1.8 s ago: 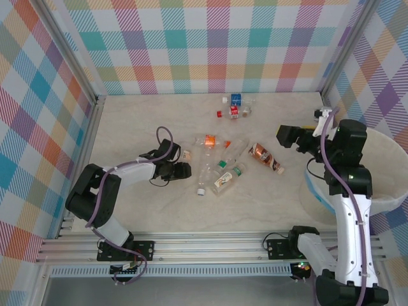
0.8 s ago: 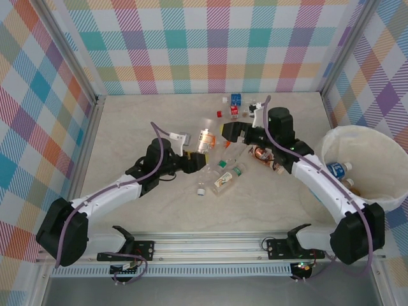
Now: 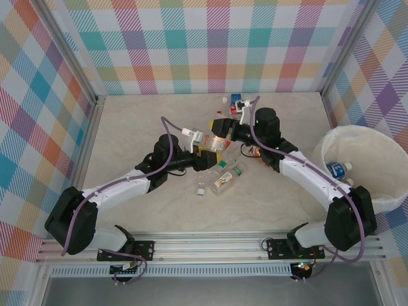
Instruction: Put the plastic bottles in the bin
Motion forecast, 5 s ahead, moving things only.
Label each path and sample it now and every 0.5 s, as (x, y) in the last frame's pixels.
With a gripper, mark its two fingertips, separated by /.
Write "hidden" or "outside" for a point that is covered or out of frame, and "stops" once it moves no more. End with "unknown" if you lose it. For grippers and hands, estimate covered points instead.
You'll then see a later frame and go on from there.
clear bottle with white and orange label: (218, 142) (219, 141) (228, 138) (268, 128) (323, 124) (362, 124) hidden hidden hidden hidden hidden
robot's left gripper: (214, 152)/(220, 155) (213, 152)/(221, 155) (209, 148)/(223, 153) (190, 149)/(208, 151) (189, 150)/(207, 151) (185, 158)/(204, 156) (181, 169)/(201, 164) (187, 176)/(207, 171) (191, 175)/(208, 171) (194, 175)/(211, 173) (190, 177)/(205, 177)
robot's right gripper: (210, 124)/(219, 124) (212, 124)/(219, 124) (221, 122)/(230, 122) (260, 111)/(275, 107) (304, 106)/(326, 104) (359, 112)/(381, 116) (359, 124)/(379, 129) (332, 130)/(355, 137) (296, 124)/(325, 126) (261, 132)/(279, 127) (252, 134)/(270, 128)

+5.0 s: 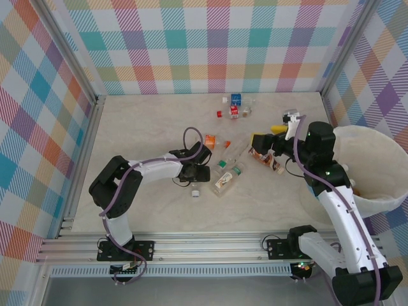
unlabelled clear bottle with white cap: (199, 172) (200, 169) (208, 158) (217, 153) (221, 152) (223, 151) (238, 138) (281, 129) (329, 128) (357, 130) (352, 141)
robot's left gripper: (190, 177)/(205, 177) (193, 175)/(205, 175) (206, 164)/(216, 166) (216, 159)/(223, 162) (219, 159)/(226, 162) (218, 155)/(231, 162) (208, 157)/(222, 164) (203, 159)/(219, 164) (207, 165)/(223, 172) (214, 174)/(230, 185) (198, 170)/(219, 176)
robot's right gripper: (252, 134)/(270, 128) (247, 136)/(266, 129) (229, 135)/(247, 133) (211, 138)/(227, 138) (211, 138)/(221, 137) (215, 135)/(224, 134) (228, 131)/(238, 130) (267, 116)/(281, 115) (314, 109)/(335, 110) (354, 110)/(378, 114) (330, 117)/(364, 116)

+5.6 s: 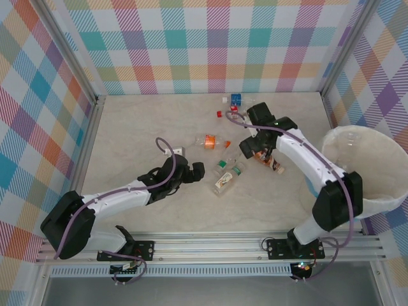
brown coffee bottle: (266, 157) (266, 157) (262, 160) (269, 150) (289, 125) (347, 115) (392, 147) hidden (354, 181) stops
robot's left gripper: (178, 168)/(199, 166) (175, 168)/(196, 165) (174, 168)/(195, 164) (176, 170)/(196, 166) (177, 170)/(197, 166) (177, 170)/(197, 165) (182, 165)/(202, 160) (185, 165)/(205, 160) (176, 166)/(196, 159) (167, 170)/(186, 160) (164, 174)/(182, 164)
robot's right gripper: (249, 149)/(270, 137) (252, 156)/(270, 149) (251, 157)/(263, 153) (256, 136)/(268, 132) (280, 113)/(296, 111) (334, 95)/(356, 96) (398, 132)/outside (374, 122)/(407, 141) (271, 111)/(293, 113) (235, 130)/(258, 133) (231, 137)/(251, 145)

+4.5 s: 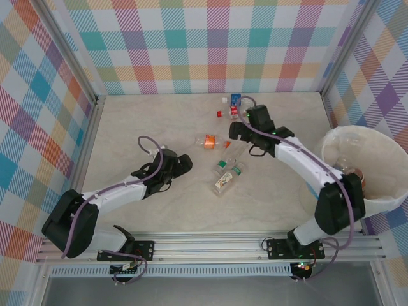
clear bottle with green band: (231, 155) (231, 155) (232, 155) (239, 142) (272, 142) (319, 148) (367, 154) (363, 178) (368, 182) stops
robot's left gripper: (167, 170)/(186, 160) (164, 174)/(182, 164) (162, 175)/(181, 165) (163, 177)/(181, 167) (165, 178)/(184, 168) (168, 177)/(187, 167) (174, 173)/(192, 164) (178, 173)/(196, 164) stops
robot's right gripper: (236, 129)/(258, 133) (231, 137)/(251, 145) (230, 140)/(244, 146) (237, 124)/(248, 129) (268, 100)/(280, 105) (348, 108)/(360, 118) (396, 130)/(407, 146) (407, 146)/outside (379, 128)/(401, 156) (317, 110)/(343, 121) (255, 121)/(281, 116)

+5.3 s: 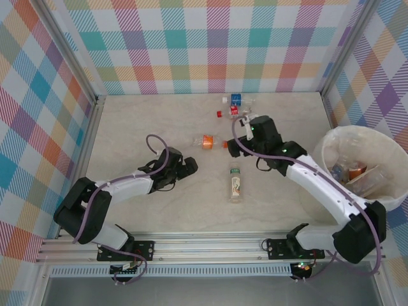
tea bottle with cream label: (235, 183) (235, 183) (235, 183) hidden hidden (284, 121) (320, 135) (375, 155) (379, 179) (376, 187) (376, 187)
robot's left gripper: (174, 174)/(192, 165) (171, 175)/(189, 165) (169, 176)/(187, 166) (169, 176)/(187, 166) (170, 176)/(187, 166) (176, 170)/(193, 160) (183, 163)/(200, 152) (181, 160)/(198, 149) (181, 158)/(197, 146) (179, 158)/(193, 144) (190, 151)/(198, 132)
robot's right gripper: (232, 142)/(255, 134) (224, 174)/(247, 172) (226, 190)/(242, 189) (230, 181)/(242, 181) (235, 160)/(248, 158) (263, 129)/(278, 127) (330, 118)/(350, 120) (380, 143)/(404, 155) (367, 137)/(398, 154) (323, 123)/(351, 134) (282, 126)/(303, 126)

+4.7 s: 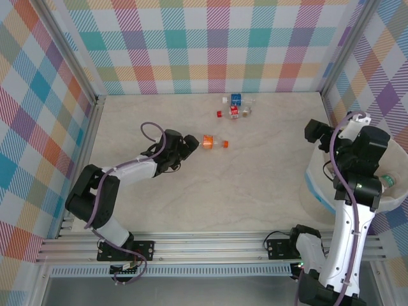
bottle with orange cap and label: (210, 142) (210, 142) (211, 142) (210, 141) (213, 136) (211, 137) (216, 137) (219, 138) hidden hidden hidden
robot's left gripper: (180, 158)/(194, 143) (190, 150)/(197, 131) (194, 148)/(198, 133) (198, 142)/(202, 132) (205, 123)/(212, 118) (203, 122)/(210, 120) (201, 124)/(213, 121) (184, 124)/(200, 118) (175, 131)/(192, 122) stops
robot's right gripper: (314, 121)/(340, 130) (280, 126)/(300, 126) (275, 130)/(295, 128) (249, 140)/(268, 135) (224, 142)/(242, 138) (204, 140)/(218, 134) (204, 138)/(211, 134) (224, 136)/(233, 132) (296, 122)/(313, 121) (371, 142)/(395, 150) (359, 146)/(390, 159)

